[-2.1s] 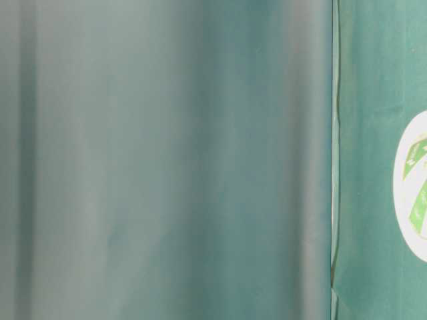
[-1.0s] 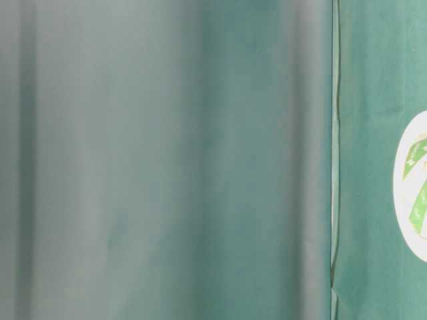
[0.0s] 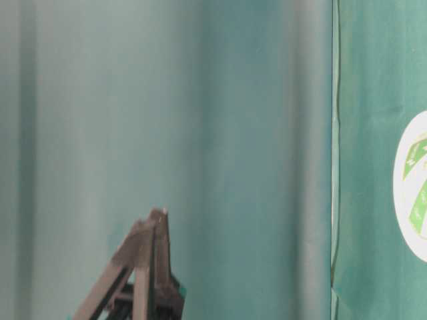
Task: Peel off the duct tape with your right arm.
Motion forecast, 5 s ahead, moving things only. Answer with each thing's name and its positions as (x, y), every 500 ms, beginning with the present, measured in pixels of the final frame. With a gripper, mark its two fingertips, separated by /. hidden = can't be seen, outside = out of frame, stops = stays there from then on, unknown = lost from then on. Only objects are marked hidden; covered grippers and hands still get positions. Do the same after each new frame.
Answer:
white duct tape roll: (414, 186) (414, 186) (414, 186) (414, 186) (414, 186) (414, 186) (414, 186) (414, 186) (411, 183) (382, 170) (298, 164)
left gripper: (161, 210)/(142, 221) (199, 202)/(187, 198) (258, 224)/(245, 203) (324, 230)/(298, 208) (397, 224)/(368, 203) (426, 217)/(417, 194) (426, 215)/(426, 189) (426, 216)/(426, 188) (426, 204)/(426, 191) (409, 198)/(403, 188) (335, 175)/(313, 170)

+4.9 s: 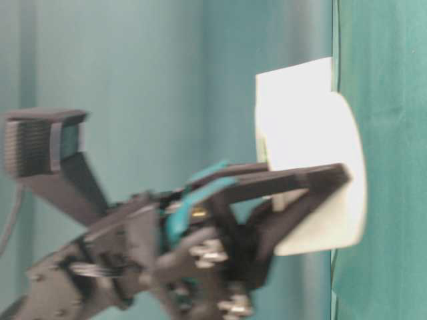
white duct tape roll: (311, 164) (255, 166) (232, 167) (231, 166) (230, 165) (230, 165) (231, 166) (231, 166) (232, 169) (228, 173) (223, 177)
left gripper: (350, 174)/(327, 169) (289, 178)/(270, 172) (264, 179)/(246, 173) (263, 178)/(245, 172) (263, 177)/(245, 171) (263, 177)/(245, 171) (263, 178)/(245, 172) (264, 179)/(246, 173) (268, 180)/(248, 173) (271, 198)/(241, 181) (274, 220)/(232, 192)
right gripper: outside outside outside (219, 19)/(205, 47) (227, 77)/(211, 87) (227, 91)/(209, 91) (222, 101)/(216, 98) (221, 102)/(218, 100) stops

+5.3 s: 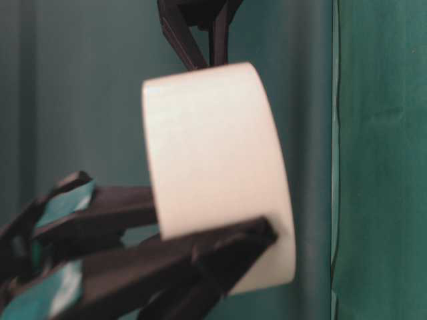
white duct tape roll: (220, 180) (113, 137) (70, 115) (67, 127) (60, 147) (152, 171) (214, 196) (175, 207) (202, 216) (116, 202) (138, 219)
left gripper: (276, 233)/(227, 199) (215, 233)/(113, 197) (116, 169)/(14, 137) outside outside outside outside outside outside (56, 205)/(37, 207) (124, 231)/(106, 229)
right gripper: (220, 103)/(217, 101) (226, 107)/(223, 105) (249, 112)/(247, 110) (262, 115)/(259, 113) (263, 118)/(260, 116) (291, 109)/(289, 107) (314, 102)/(312, 100) (314, 102)/(312, 100) (307, 102)/(304, 100) (293, 96)/(290, 94) (288, 94)/(286, 92)

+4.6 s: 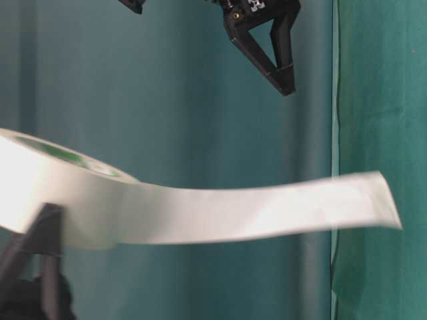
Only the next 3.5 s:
white duct tape roll: (90, 197) (152, 225) (204, 225) (250, 203) (297, 184) (338, 173) (368, 177) (397, 180)
left gripper: (56, 205)/(37, 207) (144, 238)/(125, 235) (209, 235)/(190, 231) (261, 212)/(240, 207) (314, 194)/(292, 189) (360, 187)/(339, 179) (393, 198)/(376, 183) (425, 208)/(413, 187)
right gripper: (290, 94)/(287, 92) (288, 94)/(285, 92) (289, 92)/(286, 90) (291, 91)/(288, 89) (292, 90)/(289, 88) (294, 89)/(291, 87) (296, 88)/(293, 86) (298, 87)/(295, 85)

